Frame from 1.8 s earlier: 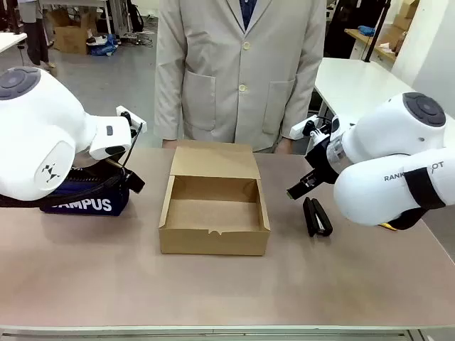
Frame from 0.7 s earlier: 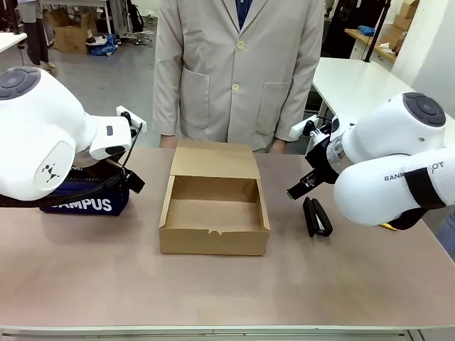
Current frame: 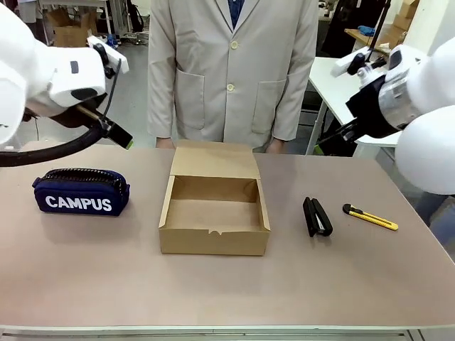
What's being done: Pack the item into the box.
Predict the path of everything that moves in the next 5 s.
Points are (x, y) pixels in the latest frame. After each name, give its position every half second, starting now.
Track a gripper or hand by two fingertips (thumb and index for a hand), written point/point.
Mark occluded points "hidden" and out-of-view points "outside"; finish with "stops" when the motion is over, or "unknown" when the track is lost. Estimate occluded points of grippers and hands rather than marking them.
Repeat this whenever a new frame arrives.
hand on the left: (173, 158)/(166, 168) (176, 155)/(169, 165) (179, 151)/(172, 162) (167, 146)/(153, 159) (133, 140)/(99, 156) (132, 138)/(98, 153) (133, 139)/(99, 153) (133, 140)/(100, 155) (135, 141)/(101, 156) stops
robot's left gripper: (128, 143)/(98, 124) (127, 130)/(104, 129) outside outside outside outside outside (44, 122)/(39, 113) (62, 152)/(71, 119) (61, 167)/(73, 135) (64, 172)/(75, 141)
robot's right gripper: (346, 131)/(319, 148) (372, 139)/(349, 135) outside outside stops

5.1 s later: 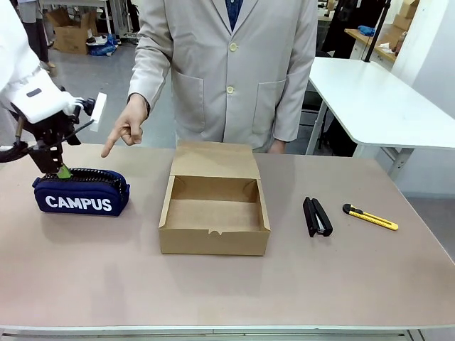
navy CAMPUS pencil case: (81, 193) (81, 193) (81, 193) (82, 194) (82, 194) (81, 194) (80, 195) (70, 192) (62, 186) (95, 176) (152, 164)
hand on the left: (138, 142)/(103, 157) (139, 143)/(105, 158) (139, 143)/(106, 158) (140, 143)/(107, 158) (140, 143)/(108, 158) (140, 142)/(107, 156) (137, 141)/(105, 151) (147, 139)/(135, 147) (164, 145)/(160, 155) outside outside
hand on the right: (267, 156)/(272, 168) (267, 156)/(272, 168) (267, 156)/(272, 168) (267, 156)/(272, 168) (267, 156)/(271, 167) (264, 155)/(269, 166) (260, 153)/(264, 165) (254, 152)/(258, 163) stops
robot's left gripper: (64, 174)/(76, 145) (68, 181)/(80, 155) (78, 196)/(91, 173) (79, 201)/(93, 179) (86, 194)/(87, 194) (85, 193)/(86, 191) (84, 193)/(86, 190) (78, 191)/(80, 189) (64, 171)/(66, 167) (67, 186)/(69, 183) (145, 163)/(147, 159)

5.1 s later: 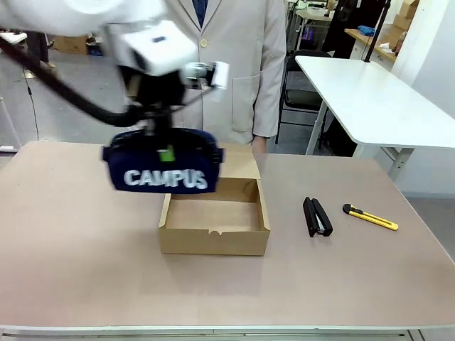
navy CAMPUS pencil case: (164, 161) (201, 182) (216, 199) (217, 208) (217, 212) stops
hand on the right: (251, 153)/(255, 165) (258, 155)/(262, 167) (264, 157)/(269, 168) (268, 157)/(272, 169) (269, 158)/(274, 169) (269, 158)/(273, 169) (268, 158)/(272, 169) (267, 156)/(272, 168) (265, 156)/(269, 167) (261, 154)/(265, 166) (259, 153)/(263, 165)
robot's left gripper: (169, 159)/(170, 155) (212, 175)/(213, 172) (220, 199)/(220, 196) (219, 206)/(219, 203) (219, 210)/(219, 207) (218, 215)/(220, 196) (217, 201)/(219, 179) (216, 183)/(216, 158) (189, 147)/(182, 135) (15, 101)/(23, 122) (6, 106)/(15, 129)

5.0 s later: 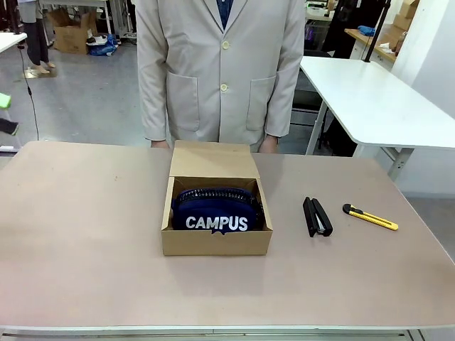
hand on the left: (169, 158)/(163, 168) (169, 158)/(163, 168) (157, 59)/(144, 63) (173, 67)/(156, 75) (207, 167)/(190, 185) (206, 158)/(191, 175) (204, 138)/(194, 154) (197, 106)/(196, 117) (178, 152)/(171, 163) (181, 151)/(173, 162) (177, 149)/(170, 161)
hand on the right: (259, 153)/(263, 165) (259, 153)/(263, 165) (286, 60)/(297, 62) (272, 69)/(288, 75) (226, 166)/(243, 188) (226, 157)/(242, 179) (231, 137)/(240, 159) (247, 106)/(245, 119) (266, 151)/(270, 163) (263, 150)/(267, 161) (262, 149)/(267, 161)
robot's left gripper: (6, 106)/(15, 129) (7, 103)/(15, 126) (6, 104)/(14, 127) (6, 104)/(14, 127) (6, 104)/(14, 127) (8, 104)/(17, 127) (72, 116)/(79, 142) (105, 134)/(104, 160) (112, 133)/(109, 159) (146, 138)/(140, 163) (170, 148)/(165, 171)
robot's right gripper: outside outside outside outside outside outside (407, 144)/(412, 108) (326, 165)/(321, 134) (328, 167)/(323, 136) (292, 188)/(282, 160) (267, 181)/(258, 156)

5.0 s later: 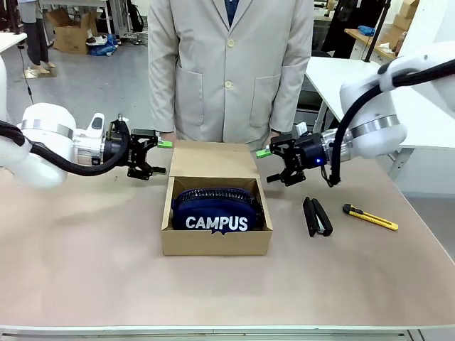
cardboard box with hinged lid: (216, 200) (216, 200) (216, 200) (216, 200) (216, 200) (216, 200) (216, 195) (217, 188) (217, 182) stops
hand on the left: (177, 149)/(170, 161) (175, 150)/(168, 162) (173, 151)/(166, 162) (174, 153)/(167, 164) (173, 153)/(166, 165) (169, 153)/(162, 164) stops
robot's left gripper: (170, 148)/(165, 171) (180, 148)/(177, 171) (182, 149)/(181, 170) (183, 152)/(182, 170) (185, 154)/(184, 169) (185, 157)/(184, 170) (184, 139)/(183, 152) (188, 136)/(186, 148) (189, 137)/(186, 149) (190, 138)/(188, 149) (190, 133)/(189, 140)
robot's right gripper: (267, 181)/(258, 156) (251, 183)/(247, 157) (248, 179)/(245, 158) (247, 179)/(244, 161) (245, 175)/(243, 164) (245, 174)/(243, 163) (247, 162)/(246, 151) (254, 150)/(253, 139) (255, 151)/(254, 140) (254, 150)/(254, 141) (254, 136)/(254, 133)

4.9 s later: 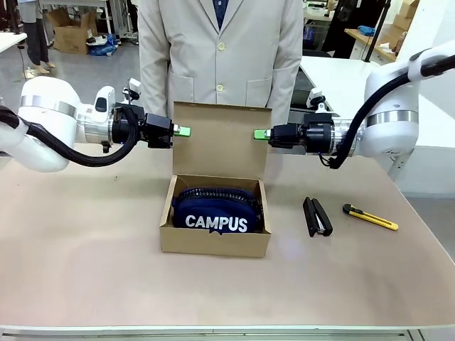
cardboard box with hinged lid: (217, 182) (217, 183) (218, 187) (218, 193) (218, 202) (218, 204) (218, 205) (217, 212) (216, 216) stops
robot's left gripper: (190, 134)/(189, 141) (192, 132)/(191, 136) (189, 138)/(189, 140) (185, 154)/(185, 152) (180, 169)/(181, 165) (177, 170)/(179, 164) (171, 165)/(172, 158) (147, 164)/(146, 154) (157, 152)/(156, 144) (184, 179)/(179, 169) (188, 190)/(182, 177)
robot's right gripper: (254, 138)/(254, 134) (254, 136)/(254, 136) (257, 138)/(258, 139) (253, 155)/(254, 158) (251, 169)/(252, 174) (255, 167)/(257, 177) (269, 163)/(270, 174) (296, 158)/(297, 167) (279, 154)/(279, 159) (249, 177)/(244, 189) (249, 190)/(244, 205)

